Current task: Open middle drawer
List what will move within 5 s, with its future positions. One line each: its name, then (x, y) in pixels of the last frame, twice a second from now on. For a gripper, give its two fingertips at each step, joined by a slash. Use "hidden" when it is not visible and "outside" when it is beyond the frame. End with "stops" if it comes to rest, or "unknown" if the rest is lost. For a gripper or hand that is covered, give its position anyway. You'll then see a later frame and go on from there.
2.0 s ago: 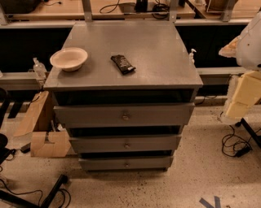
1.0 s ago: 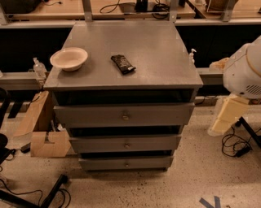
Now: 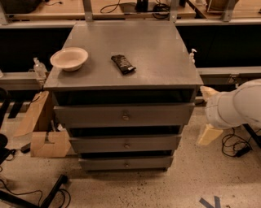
robot gripper: (201, 88)/(201, 143) (201, 84)/(198, 139) (199, 91)/(196, 145) (193, 103)/(191, 153) (188, 115)/(187, 162) (183, 125)/(183, 168) (182, 129)/(182, 171) (174, 129)/(176, 170) (161, 130)/(166, 169) (152, 130)/(160, 166) (149, 134)/(154, 159)

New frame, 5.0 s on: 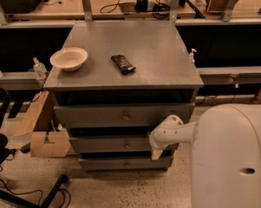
grey drawer with knob: (125, 141) (125, 142) (125, 143) (125, 144) (125, 145) (125, 146) (125, 147) (125, 149) (125, 151) stops
robot gripper: (149, 134)/(154, 159) (150, 135)/(153, 153) (150, 137)/(153, 150) (151, 138)/(154, 151) (152, 141)/(153, 153) (153, 143)/(154, 156) (154, 146)/(155, 159) (154, 148)/(156, 162) (155, 153)/(157, 166) (156, 153)/(158, 166) (157, 157)/(159, 169)

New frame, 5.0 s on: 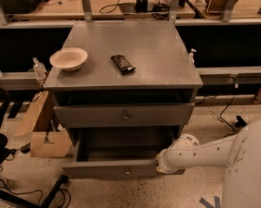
robot gripper: (157, 157)/(159, 169) (157, 157)/(159, 169) (157, 157)/(159, 169) (157, 154)/(161, 180) (157, 150)/(163, 184) (157, 153)/(162, 183) (158, 160)/(160, 180) stops

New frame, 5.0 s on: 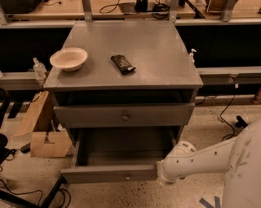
robot gripper: (158, 162)/(160, 182) (158, 162)/(160, 182) (158, 161)/(162, 193) (159, 160)/(164, 203) (159, 162)/(163, 199) (159, 165)/(162, 194) (160, 170)/(163, 189) (160, 170)/(163, 189) (160, 170)/(163, 189) (160, 170)/(163, 189) (160, 168)/(163, 195)

